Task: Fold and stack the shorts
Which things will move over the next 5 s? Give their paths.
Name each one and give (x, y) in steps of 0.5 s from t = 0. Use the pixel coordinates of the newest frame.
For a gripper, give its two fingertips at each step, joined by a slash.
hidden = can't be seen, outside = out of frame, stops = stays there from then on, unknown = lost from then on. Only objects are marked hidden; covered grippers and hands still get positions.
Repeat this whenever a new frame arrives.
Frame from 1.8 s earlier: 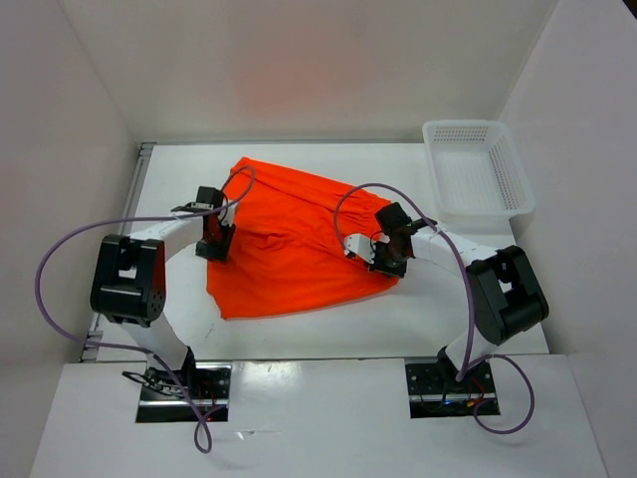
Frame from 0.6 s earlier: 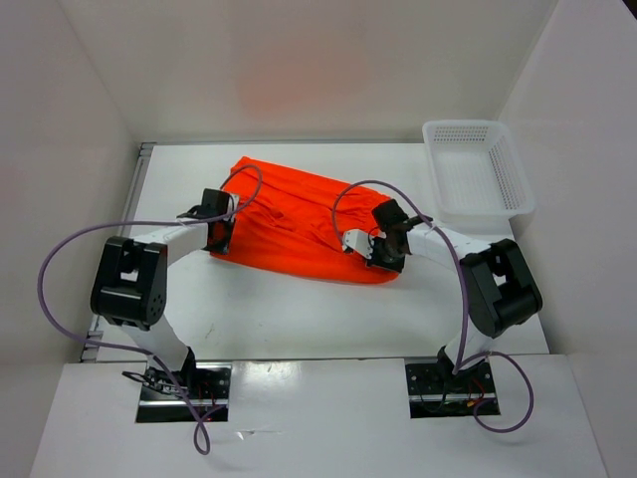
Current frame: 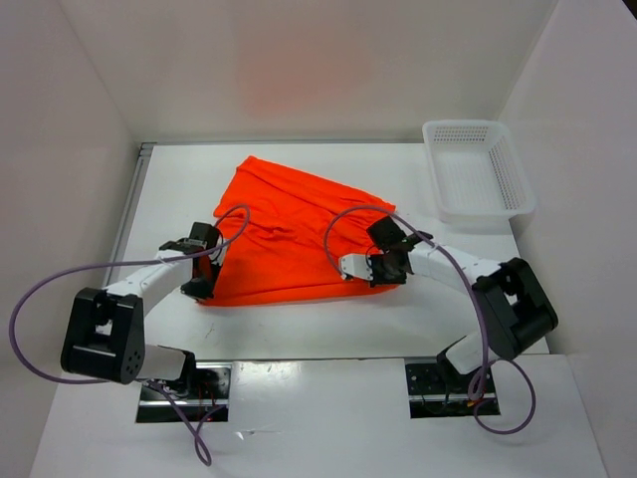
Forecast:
orange shorts: (296, 239) (299, 258) (300, 258) (300, 258) (300, 258) (300, 260) (300, 260) (300, 260) (300, 260) (301, 260) (301, 237)
robot's left gripper: (200, 299)/(200, 299) (192, 313)/(198, 314) (199, 233)/(209, 234) (215, 208)/(227, 210) (234, 219)/(234, 219) (212, 248)/(212, 248) (212, 187)/(229, 190) (233, 178)/(250, 181) (247, 186)/(254, 187) (253, 187)/(253, 187) (236, 139)/(236, 139)
robot's right gripper: (390, 278)/(390, 278) (399, 298)/(396, 274) (357, 232)/(372, 204) (378, 204)/(402, 191) (380, 216)/(403, 203) (379, 218)/(400, 203) (378, 215)/(398, 199) (380, 218)/(397, 203) (383, 222)/(396, 210) (388, 219)/(388, 219) (383, 183)/(383, 183)

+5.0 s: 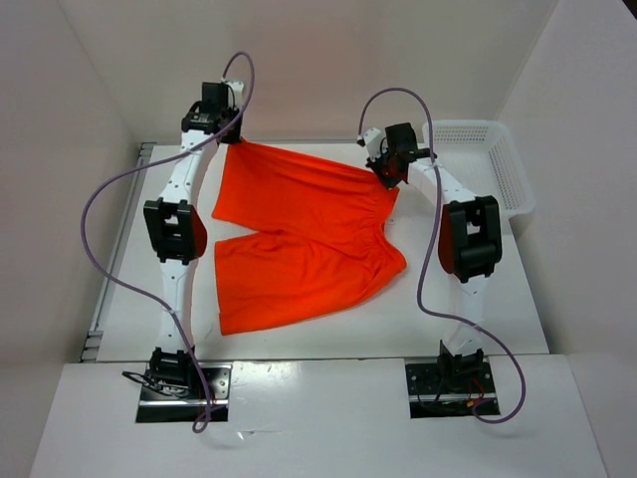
orange shorts: (301, 237) (304, 255) (303, 263) (302, 271) (303, 273) (304, 274) (302, 274) (292, 245) (291, 205) stops
robot's left gripper: (235, 139)/(235, 139) (216, 198)/(216, 198) (214, 264)/(214, 264) (219, 291)/(219, 291) (221, 298)/(221, 298) (219, 308)/(229, 311) (237, 279)/(246, 282) (230, 262)/(238, 264) (228, 203)/(236, 205) (222, 228)/(234, 231) (218, 238)/(229, 241)
robot's right gripper: (383, 183)/(383, 183) (387, 189)/(387, 189) (380, 249)/(380, 249) (387, 255)/(387, 255) (393, 262)/(393, 262) (394, 286)/(394, 252) (349, 252)/(351, 247) (348, 235)/(349, 234) (334, 206)/(342, 200) (334, 186)/(359, 176) (368, 189)/(394, 188)

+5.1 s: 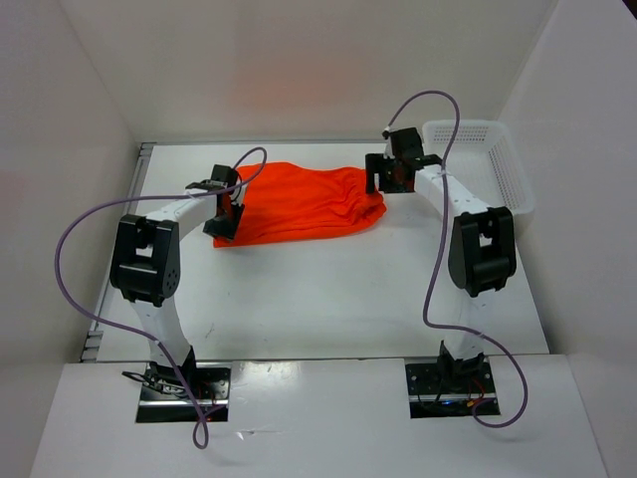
orange shorts: (292, 205) (292, 205) (291, 204) (302, 203) (318, 202) (330, 201) (320, 208) (308, 213) (314, 205) (295, 212) (287, 212)
robot's left gripper: (217, 237)/(229, 240) (208, 232)/(220, 235) (196, 230)/(209, 233) (219, 221)/(232, 223) (222, 222)/(236, 224) (266, 228)/(278, 232) (274, 228)/(286, 233) (262, 227)/(274, 230) (260, 227)/(272, 230) (252, 226)/(264, 228) (229, 221)/(243, 222)
robot's right gripper: (367, 192)/(392, 191) (363, 214)/(388, 218) (369, 214)/(374, 215) (370, 213)/(375, 214) (377, 203)/(382, 203) (400, 183)/(406, 181) (341, 190)/(346, 187) (320, 197)/(326, 194) (349, 172)/(355, 170) (304, 187)/(310, 184) (300, 199)/(306, 196)

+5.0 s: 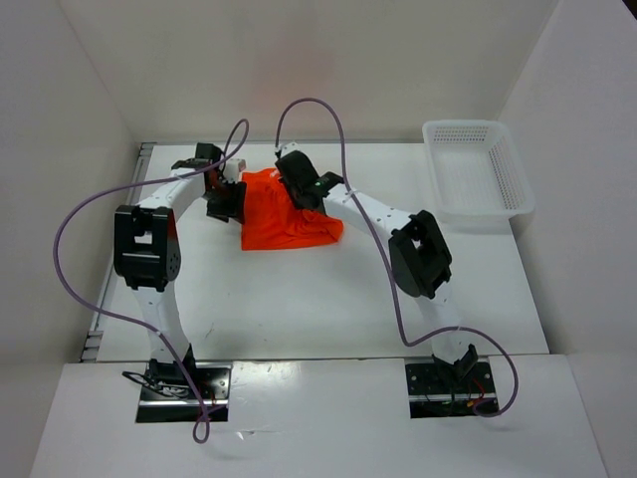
robot's left gripper: (229, 221)/(243, 222) (208, 221)/(223, 220) (226, 205)/(241, 205) (278, 222)/(295, 228) (270, 221)/(288, 229) (274, 225)/(280, 228) (275, 228)/(275, 228) (256, 200)/(256, 200) (230, 212)/(230, 212) (233, 221)/(234, 221) (265, 231)/(277, 234)
robot's right gripper: (300, 199)/(306, 196) (243, 230)/(263, 211) (268, 228)/(285, 207) (332, 228)/(351, 212) (325, 228)/(346, 214) (323, 234)/(344, 222) (324, 238)/(341, 229) (330, 234)/(330, 234) (326, 221)/(326, 221) (329, 241)/(329, 241) (329, 241)/(330, 240)

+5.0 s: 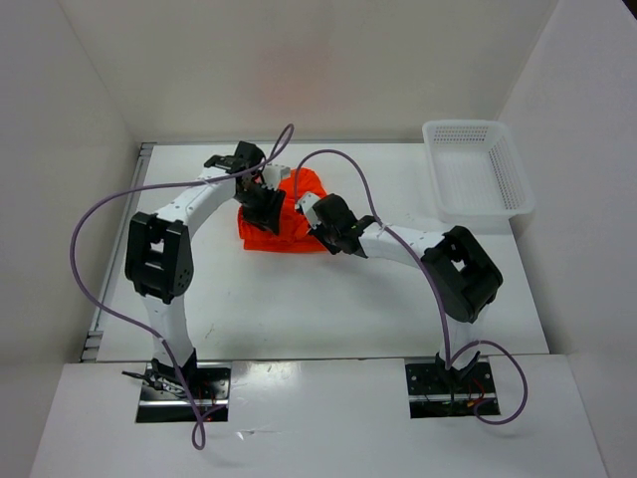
robot's left gripper: (267, 231)/(279, 234) (275, 235)/(277, 235) (275, 215)/(275, 215) (243, 231)/(243, 231) (237, 253)/(242, 254) (225, 201)/(249, 203) (234, 214)/(255, 213) (247, 206)/(248, 206) (254, 180)/(256, 180) (239, 193)/(259, 194) (221, 194)/(244, 195)
robot's right gripper: (329, 241)/(330, 240) (328, 244)/(330, 241) (322, 249)/(342, 227) (325, 252)/(346, 230) (325, 253)/(345, 231) (326, 255)/(346, 233) (327, 257)/(347, 234) (327, 256)/(347, 234) (328, 256)/(347, 233) (329, 253)/(348, 230) (326, 249)/(345, 226)

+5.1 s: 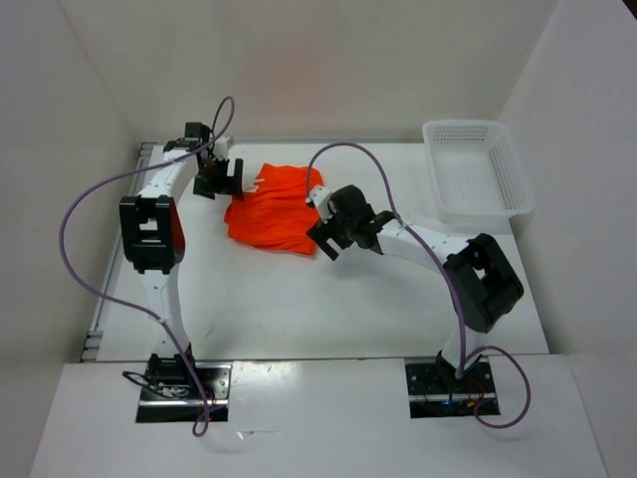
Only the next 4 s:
robot's left gripper: (216, 198)/(242, 198) (204, 196)/(230, 196) (196, 212)/(223, 211) (196, 211)/(222, 210) (196, 211)/(222, 210) (196, 211)/(222, 210) (173, 221)/(202, 218) stops
robot's right gripper: (324, 248)/(344, 224) (317, 245)/(335, 222) (312, 254)/(322, 240) (307, 250)/(314, 242) (320, 243)/(320, 243) (318, 248)/(335, 223) (421, 182)/(455, 174) (445, 203)/(482, 202) (447, 219)/(484, 219)

